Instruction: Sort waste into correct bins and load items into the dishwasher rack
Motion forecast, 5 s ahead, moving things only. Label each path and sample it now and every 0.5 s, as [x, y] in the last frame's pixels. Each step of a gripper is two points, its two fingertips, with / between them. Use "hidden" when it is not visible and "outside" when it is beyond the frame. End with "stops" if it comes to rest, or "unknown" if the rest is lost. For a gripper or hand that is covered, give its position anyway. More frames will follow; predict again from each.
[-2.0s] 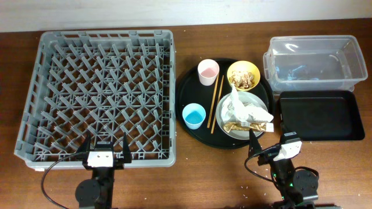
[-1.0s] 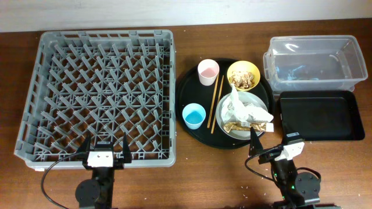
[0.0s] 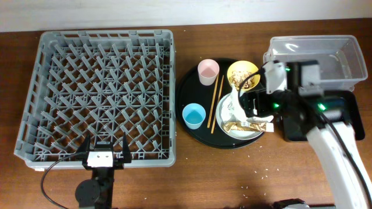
gold wrapper: [248, 127] [249, 124] [258, 118] [290, 73] [298, 58] [292, 63] [292, 63] [292, 63] hidden hidden [292, 63]
crumpled white napkin: [245, 109] [244, 104] [243, 100] hidden hidden [319, 70] [319, 70] [319, 70] [319, 70] hidden [319, 70]
yellow bowl: [244, 76] [244, 76] [244, 76] [244, 76] [244, 76] [244, 76] [244, 76] [248, 77] [261, 78] [285, 92] [298, 102]
food scraps: [242, 80] [242, 80] [242, 80] [242, 80] [242, 80] [242, 80] [242, 80] [248, 80] [262, 82] [290, 98] [302, 114]
robot's right gripper: [240, 100]/[268, 94] [238, 122]/[260, 114] [248, 103]/[248, 103] [321, 38]/[321, 38] [305, 22]/[327, 38] [226, 74]/[243, 69] [226, 83]/[234, 79] [230, 84]/[230, 83] [245, 65]/[245, 65] [268, 93]/[268, 93] [298, 98]/[298, 98]

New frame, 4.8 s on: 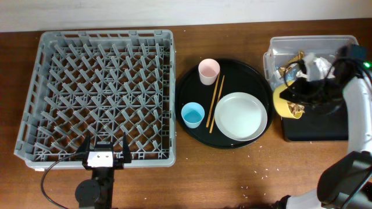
yellow bowl: [287, 101] [313, 103] [326, 106] [325, 102] [269, 73] [242, 70] [241, 75] [241, 75] [241, 75] hidden hidden
food scraps: [295, 107] [313, 124] [315, 125] stops
blue cup: [193, 115] [193, 115] [193, 115] [193, 115] [193, 115] [193, 115] [193, 115] [197, 113] [199, 111] [188, 107] [193, 114]
robot's right gripper: [280, 96]/[280, 96] [316, 101]/[316, 101] [340, 101]/[340, 101] [341, 101]/[341, 101] [256, 67]/[256, 67] [232, 72]/[233, 72] [220, 87]/[230, 85] [215, 134]/[223, 130] [209, 118]/[217, 114] [210, 91]/[222, 90] [187, 77]/[199, 80]

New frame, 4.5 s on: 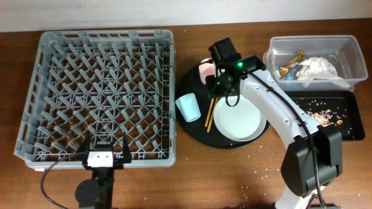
blue cup: [188, 107] [193, 114] [197, 121] [201, 128] [201, 128] [201, 128] [200, 126] [201, 117] [203, 91] [203, 94] [204, 97]
wooden chopstick: [214, 99] hidden hidden hidden [214, 98] [214, 98] hidden hidden [218, 91] stops
robot's left gripper: [91, 134]/[123, 133] [91, 134]/[123, 133] [91, 134]/[123, 133] [91, 134]/[123, 133] [87, 116]/[122, 116] [110, 102]/[137, 99] [106, 101]/[134, 98] [106, 101]/[134, 98] [100, 98]/[129, 94] [93, 101]/[122, 95] [93, 101]/[122, 95]
robot's right gripper: [210, 91]/[222, 90] [187, 77]/[199, 80] [191, 100]/[202, 102] [207, 118]/[212, 118] [200, 104]/[212, 103] [192, 111]/[209, 108] [203, 144]/[218, 136] [213, 123]/[226, 110] [187, 79]/[208, 76] [196, 82]/[210, 81] [212, 96]/[219, 94]

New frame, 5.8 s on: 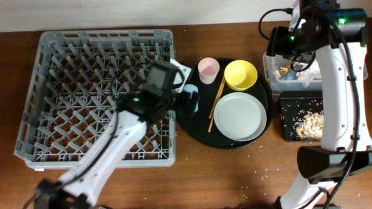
yellow bowl: [241, 75] [241, 75] [241, 75] [241, 75] [233, 73] stops
blue cup: [189, 99] hidden hidden hidden [206, 113] [197, 106] [188, 99] [183, 94] [183, 94] [184, 93] hidden
pink cup: [209, 71] [209, 71] [209, 71] [209, 71] [201, 76] stops
robot's left gripper: [171, 88]/[196, 99] [193, 107]/[212, 105] [193, 99]/[209, 117] [201, 93]/[201, 93] [198, 103]/[198, 104] [177, 92]/[177, 92] [179, 91]/[179, 91] [180, 91]/[180, 91] [179, 90]/[179, 90] [179, 89]/[179, 89] [136, 76]/[140, 78]
robot's right gripper: [268, 49]/[289, 53] [267, 51]/[288, 56] [267, 52]/[289, 56] [267, 52]/[289, 56] [265, 53]/[288, 57] [218, 81]/[218, 77] [199, 93]/[194, 80] [208, 86]/[204, 74] [202, 90]/[197, 77] [192, 95]/[187, 84] [186, 92]/[188, 86]

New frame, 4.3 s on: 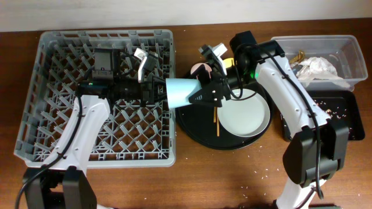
blue cup: [184, 93] hidden hidden hidden hidden [159, 129] stops
pink cup: [201, 76] [201, 76] [201, 76] [201, 76] [201, 73] [201, 71] [201, 64] [169, 72] [160, 74] [156, 76] [152, 78]
robot's left gripper: [179, 89]/[179, 89] [176, 86]/[177, 90] [106, 90]/[115, 89] [93, 98]/[105, 96] [97, 97]/[109, 95] [127, 91]/[139, 92] [153, 82]/[168, 87] [168, 81]/[166, 88] [167, 81]/[166, 86] [157, 82]/[164, 84] [130, 89]/[149, 94]
robot's right gripper: [190, 99]/[184, 85] [194, 91]/[190, 83] [161, 118]/[171, 108] [154, 132]/[162, 119] [176, 64]/[205, 56] [207, 68]/[216, 70] [209, 65]/[210, 65] [176, 70]/[176, 70] [166, 73]/[167, 73] [178, 70]/[189, 69] [203, 69]/[217, 69]

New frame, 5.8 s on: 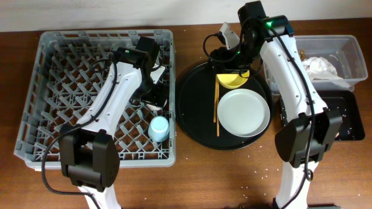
yellow bowl: [233, 73] [233, 73] [233, 73] [232, 74] [230, 73] [217, 66] [185, 57] [152, 48] [145, 45] stops
robot's left gripper: [140, 99]/[162, 105] [167, 60]/[190, 65] [212, 63]/[233, 64] [212, 73]/[224, 74] [218, 72]/[218, 72] [187, 48]/[187, 48] [124, 39]/[124, 39] [132, 40]/[132, 40] [138, 37]/[138, 37] stops
robot's right gripper: [206, 72]/[221, 72] [254, 52]/[276, 60] [316, 59]/[343, 81] stops

